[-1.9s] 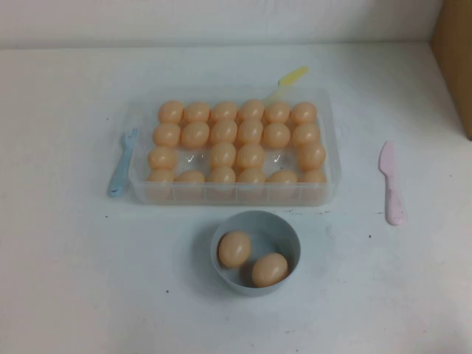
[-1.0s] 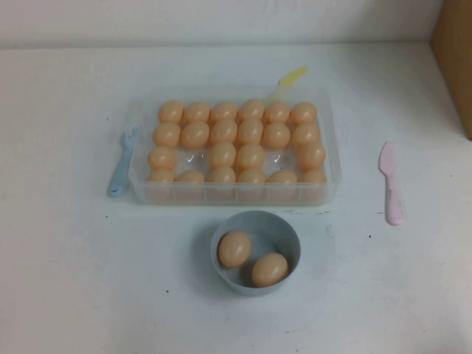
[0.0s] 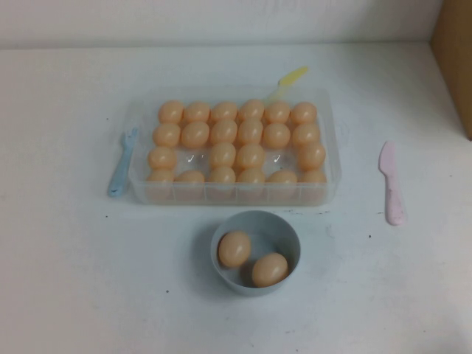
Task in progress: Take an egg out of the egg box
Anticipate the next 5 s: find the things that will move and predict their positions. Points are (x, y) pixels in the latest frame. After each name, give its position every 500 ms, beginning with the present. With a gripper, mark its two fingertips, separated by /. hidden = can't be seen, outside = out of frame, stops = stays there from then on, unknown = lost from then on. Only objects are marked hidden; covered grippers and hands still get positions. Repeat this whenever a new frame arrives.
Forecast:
robot's left gripper: outside outside (45, 241)/(45, 241) (111, 155)/(111, 155) (192, 119)/(213, 134) (215, 142)/(241, 157) (216, 145)/(241, 160) (220, 147)/(237, 157) (219, 142)/(233, 151) (224, 111)/(233, 118) (220, 137)/(242, 160)

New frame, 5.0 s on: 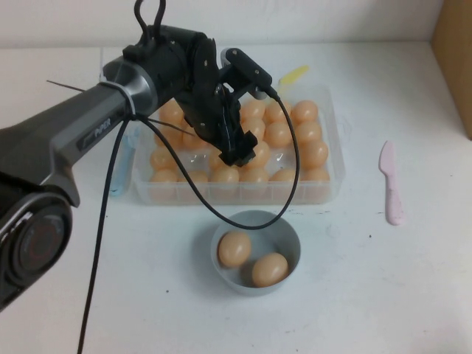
brown egg: (223, 156) (223, 157) (223, 156) (227, 144) (247, 212) (260, 233) (267, 240) stops
robot's left gripper: (220, 137)/(242, 160) (217, 143)/(236, 162) (220, 147)/(234, 161) (224, 116)/(240, 130) (250, 187)/(263, 206) (266, 210)/(280, 231) (266, 192)/(287, 221) (228, 206)/(229, 206) (162, 236)/(162, 237) (167, 266)/(168, 266) (107, 281)/(108, 281)

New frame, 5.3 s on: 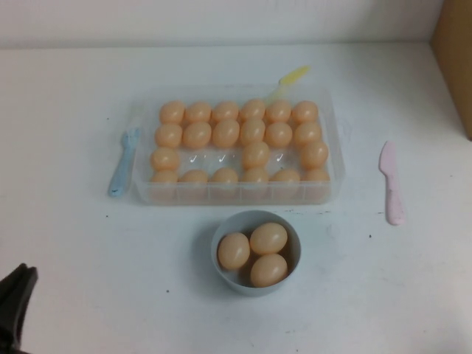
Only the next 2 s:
robot's left gripper: (34, 273)/(34, 273) outside outside outside outside

